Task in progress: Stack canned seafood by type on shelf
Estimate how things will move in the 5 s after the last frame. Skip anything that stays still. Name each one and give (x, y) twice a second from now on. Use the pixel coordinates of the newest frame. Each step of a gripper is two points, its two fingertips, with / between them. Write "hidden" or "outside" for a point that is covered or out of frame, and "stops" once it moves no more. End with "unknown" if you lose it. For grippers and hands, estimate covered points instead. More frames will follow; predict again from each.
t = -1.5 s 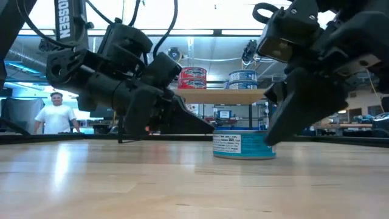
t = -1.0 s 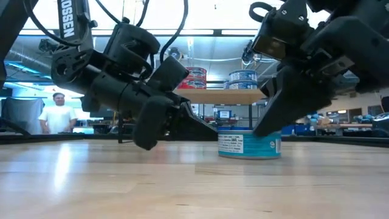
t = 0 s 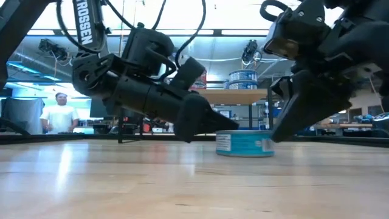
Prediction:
teal tuna can: (245, 144) (243, 143) (241, 142) (238, 140) (235, 133) (226, 125) (218, 126) (215, 126) stops
robot's left gripper: (237, 129)/(237, 129) (237, 125)/(237, 125) (227, 116)/(227, 116) (230, 140)/(230, 140) (229, 143)/(229, 143) (222, 146)/(222, 146) (215, 148)/(215, 148) (200, 147)/(200, 147) (172, 121)/(172, 121) (174, 112)/(173, 108) (183, 105)/(187, 100)
robot's right gripper: (273, 139)/(272, 139) (274, 143)/(273, 143) (277, 149)/(277, 149) (252, 140)/(252, 139) (242, 127)/(242, 127) (229, 104)/(229, 104) (217, 99)/(217, 99) stops

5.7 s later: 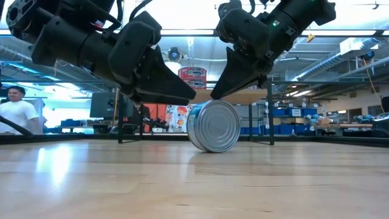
teal tuna can: (213, 126) (212, 126) (213, 126) (216, 126) (221, 126) (229, 125) (236, 125) (243, 125) (243, 125) (242, 125) (240, 125)
robot's left gripper: (188, 102)/(194, 96) (193, 97)/(200, 89) (192, 99)/(201, 94) (200, 113)/(214, 114) (202, 114)/(212, 114) (207, 112)/(211, 113) (202, 123)/(204, 125) (205, 104)/(206, 107) (221, 96)/(220, 94) (235, 97)/(232, 95) (233, 106)/(228, 105)
robot's right gripper: (214, 100)/(215, 100) (211, 97)/(211, 98) (206, 93)/(206, 94) (216, 75)/(216, 75) (236, 79)/(236, 79) (241, 79)/(241, 80) (270, 101)/(270, 101) (261, 84)/(262, 90) (260, 84)/(261, 89) (260, 85)/(260, 90) (284, 95)/(279, 97)

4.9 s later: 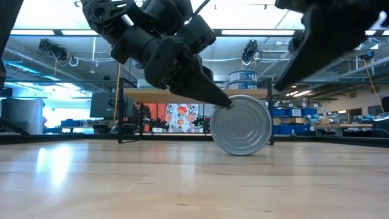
teal tuna can: (241, 125) (233, 125) (222, 115) (178, 64) (155, 51) (152, 59) (152, 64) (153, 69) (153, 69) (152, 72) (152, 73)
robot's left gripper: (233, 105)/(229, 104) (230, 114)/(226, 113) (219, 105)/(216, 105) (172, 45)/(173, 48) (150, 39)/(152, 45) (152, 60)/(153, 66) (148, 63)/(148, 74) (147, 70)/(148, 79) (146, 63)/(148, 71) (143, 71)/(146, 77) (149, 67)/(152, 72)
robot's right gripper: (279, 85)/(274, 90) (270, 107)/(270, 107) (276, 104)/(276, 104) (274, 103)/(274, 103) stops

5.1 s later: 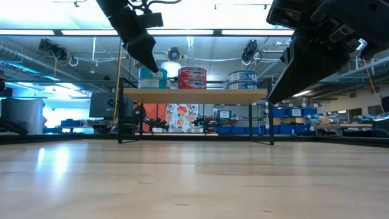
teal tuna can: (153, 73) (194, 96) (283, 129) (317, 141) (334, 146) (291, 145) (248, 144) (248, 144) (239, 143) (230, 143) (229, 143)
robot's left gripper: (152, 67)/(156, 72) (170, 69)/(173, 70) (178, 61)/(180, 61) (185, 60)/(184, 59) (166, 55)/(164, 54) (191, 87)/(190, 86) (217, 122)/(213, 126) (221, 126)/(215, 134) (220, 132)/(216, 136) (215, 127)/(215, 127) (212, 98)/(212, 98)
robot's right gripper: (272, 102)/(271, 102) (257, 97)/(257, 97) (253, 97)/(253, 97) (330, 101)/(329, 101) (377, 148)/(377, 147) (292, 136)/(292, 136) (276, 130)/(276, 130) (274, 129)/(274, 129) (272, 126)/(272, 127) (273, 104)/(272, 105) (269, 84)/(265, 86)

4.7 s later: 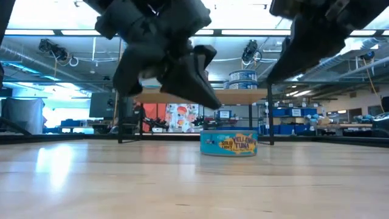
teal tuna can: (229, 143) (229, 143) (228, 142) (225, 134) (221, 126) (216, 126) (214, 126) (212, 126) (215, 126) (219, 126) (224, 127)
robot's left gripper: (216, 108)/(216, 108) (216, 105)/(216, 105) (215, 133)/(215, 133) (216, 139)/(216, 139) (207, 150)/(207, 150) (200, 153)/(200, 153) (175, 139)/(175, 139) (170, 91)/(169, 90) (180, 100)/(183, 101) (179, 103)/(185, 104) (183, 103)/(191, 103)
robot's right gripper: (270, 83)/(268, 85) (263, 113)/(256, 110) (246, 153)/(245, 152) (234, 119)/(234, 118) (223, 97)/(223, 97) (215, 98)/(216, 98) (215, 98)/(216, 99) (212, 98)/(214, 99) (217, 84)/(219, 85) (216, 126)/(217, 126) (254, 100)/(254, 100)

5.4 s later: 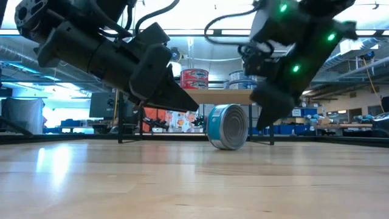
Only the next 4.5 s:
teal tuna can: (227, 127) (208, 126) (212, 126) (225, 127) (233, 127) (229, 127) (205, 123) (196, 104) (167, 53) (152, 50)
robot's left gripper: (187, 110)/(197, 109) (186, 109)/(196, 109) (184, 110)/(195, 110) (188, 110)/(202, 108) (195, 111)/(210, 112) (196, 110)/(211, 110) (194, 110)/(210, 110) (196, 105)/(201, 108) (158, 26)/(161, 33) (156, 41)/(155, 49)
robot's right gripper: (259, 128)/(259, 128) (245, 131)/(245, 131) (236, 126)/(236, 126) (225, 118)/(225, 118) (260, 101)/(261, 101) (250, 117)/(250, 117) (245, 113)/(245, 112) (245, 113)/(245, 113) (245, 111)/(245, 111) (243, 110)/(244, 110)

